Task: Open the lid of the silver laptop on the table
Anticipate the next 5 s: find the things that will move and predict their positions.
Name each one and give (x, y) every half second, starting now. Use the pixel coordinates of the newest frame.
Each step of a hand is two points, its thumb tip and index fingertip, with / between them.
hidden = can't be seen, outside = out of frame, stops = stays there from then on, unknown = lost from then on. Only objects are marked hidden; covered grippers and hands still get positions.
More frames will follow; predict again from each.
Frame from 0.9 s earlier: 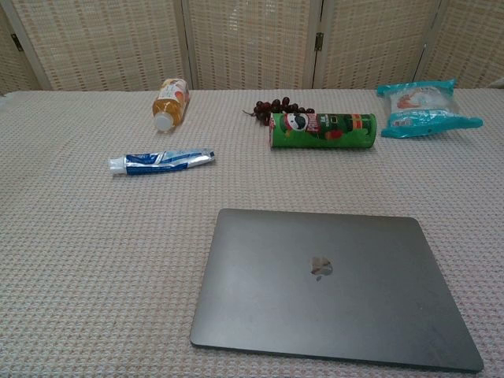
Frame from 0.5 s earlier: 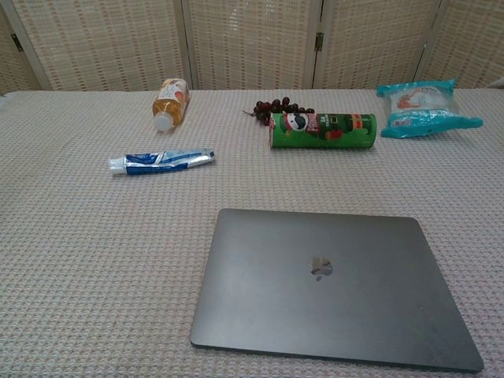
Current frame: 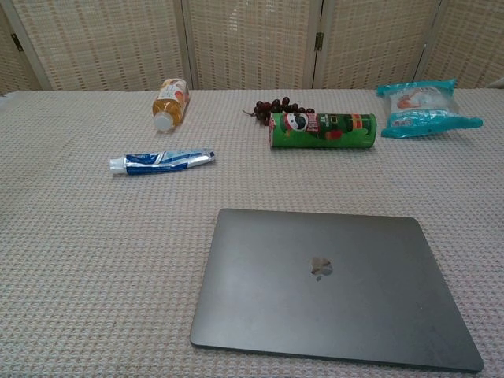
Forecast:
silver laptop: (331, 288) (331, 288) (331, 288) (331, 288) (330, 285) (328, 275) (320, 265) (315, 255) (313, 246) (310, 245) (310, 243)
left robot hand: outside outside outside outside outside outside outside outside (50, 315)/(115, 239) (132, 298)/(198, 268) (179, 280)/(237, 257)
right robot hand: outside (395, 317)/(308, 223) (363, 342)/(273, 256) (332, 366)/(242, 289) (326, 360)/(242, 285) (325, 342)/(245, 271) (312, 306)/(241, 257) (305, 272)/(240, 238) (303, 246)/(241, 210) (295, 235)/(234, 200) (295, 233)/(235, 198)

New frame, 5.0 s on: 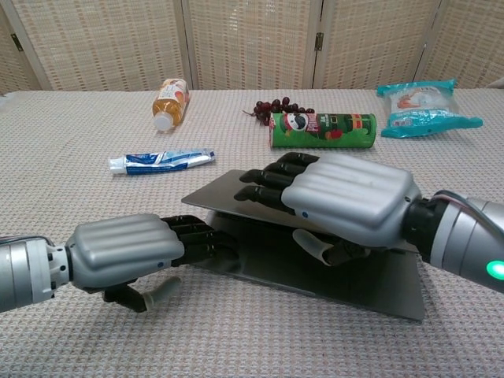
silver laptop: (310, 243) (313, 237) (313, 235) (320, 228) (331, 196) (331, 177) (329, 170) stops
left robot hand: (179, 280)/(237, 257) (187, 284)/(244, 262) (190, 285)/(247, 265) (188, 286)/(245, 265) (191, 287)/(250, 266) (191, 289)/(250, 268) (192, 290)/(250, 269) (193, 292)/(251, 271) (137, 221)/(190, 192) (95, 167)/(144, 132) outside
right robot hand: (295, 233)/(235, 198) (298, 238)/(240, 204) (306, 243)/(250, 209) (328, 189)/(277, 152) (355, 127)/(310, 87) (371, 90)/(333, 54) (382, 70)/(351, 38) (388, 64)/(359, 35) (450, 49)/(418, 18) (496, 38)/(461, 5) outside

